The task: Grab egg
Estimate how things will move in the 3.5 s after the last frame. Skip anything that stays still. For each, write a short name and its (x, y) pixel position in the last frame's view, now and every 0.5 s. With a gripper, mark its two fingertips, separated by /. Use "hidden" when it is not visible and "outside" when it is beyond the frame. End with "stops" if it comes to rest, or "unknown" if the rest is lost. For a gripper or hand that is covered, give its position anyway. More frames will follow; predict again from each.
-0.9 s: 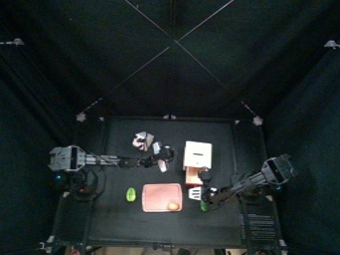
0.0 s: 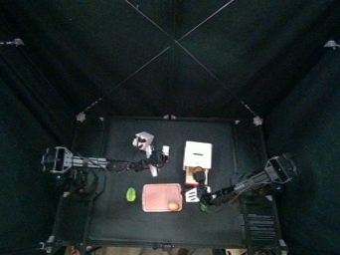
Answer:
robot's left gripper: (170, 160)/(170, 160) (164, 160)/(165, 160) (162, 158)/(162, 159) stops
robot's right gripper: (181, 193)/(190, 191) (175, 194)/(184, 191) (175, 197)/(185, 193) (170, 205)/(178, 197) (169, 208)/(176, 198) stops

